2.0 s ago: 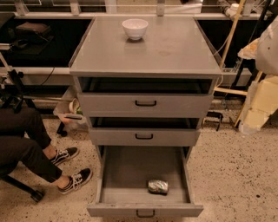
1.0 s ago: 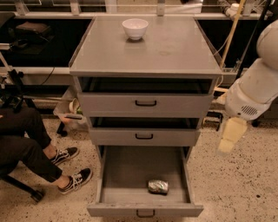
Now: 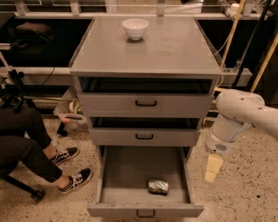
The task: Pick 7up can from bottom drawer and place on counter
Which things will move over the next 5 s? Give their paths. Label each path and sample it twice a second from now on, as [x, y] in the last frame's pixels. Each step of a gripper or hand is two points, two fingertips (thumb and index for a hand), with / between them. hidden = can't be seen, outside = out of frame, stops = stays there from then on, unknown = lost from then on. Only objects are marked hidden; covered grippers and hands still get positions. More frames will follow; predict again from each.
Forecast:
robot gripper: [208, 184]/[208, 135] [201, 184]/[201, 139] [185, 186]/[184, 151] [174, 187]/[174, 155] [171, 186]/[173, 156] [165, 178]/[172, 150] [162, 176]/[170, 149] [151, 180]/[163, 155] [148, 182]/[160, 157] [146, 188]/[158, 160] [149, 194]/[157, 162]

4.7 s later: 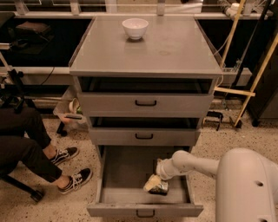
robot gripper: [145, 189]/[158, 160] [149, 196]/[157, 164] [149, 194]/[158, 163] [148, 187]/[159, 158] [148, 177]/[159, 151] [148, 180]/[159, 152] [148, 185]/[159, 156] [150, 186]/[161, 157] [151, 186]/[162, 158] [157, 192]/[164, 165] [158, 194]/[164, 168]

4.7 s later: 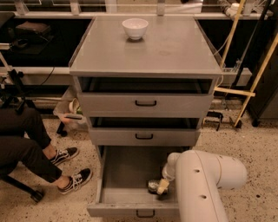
silver-green 7up can: [158, 187] [158, 187] [158, 187] [159, 185] [159, 182] [163, 178] [172, 169] [183, 168] [190, 162] [194, 151] [197, 135]
robot gripper: [159, 194]/[164, 167] [157, 194]/[164, 168] [156, 195]/[163, 169] [157, 190]/[161, 176] [158, 187]/[161, 176] [161, 184]/[165, 173] [169, 175]/[174, 164] [181, 174]/[186, 162] [188, 169]/[193, 155] [193, 158]/[197, 143] [194, 143]/[199, 128]

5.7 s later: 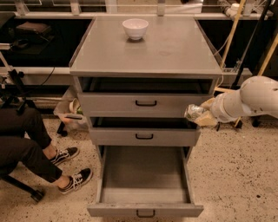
silver-green 7up can: [200, 115] [206, 105] [203, 78] [195, 41] [188, 4] [162, 12] [155, 26] [168, 38] [179, 52] stops
black VR controller: hidden hidden hidden hidden [23, 47] [30, 72] [33, 94] [29, 108] [15, 110] [4, 120] hidden
robot gripper: [197, 123]/[202, 107] [203, 114]/[208, 96] [200, 87]/[205, 69] [191, 50]/[196, 34] [182, 13]/[187, 0] [158, 22]/[163, 6] [151, 36]/[156, 19] [165, 46]/[170, 31] [176, 59]/[182, 44] stops
human hand: outside outside outside outside [22, 49]/[36, 54] [28, 74]/[41, 79] [28, 96]/[42, 102] [22, 111]/[38, 118] [8, 114]/[33, 120] [2, 118]/[13, 125] outside

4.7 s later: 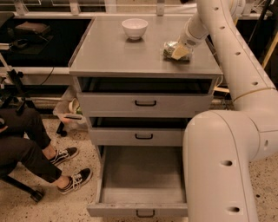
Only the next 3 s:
robot gripper: [174, 58]/[180, 44] [174, 61]/[180, 42] [172, 69]/[182, 38] [173, 69]/[182, 36] [177, 59]/[185, 23] [187, 46]/[194, 10] [205, 36]/[213, 0]

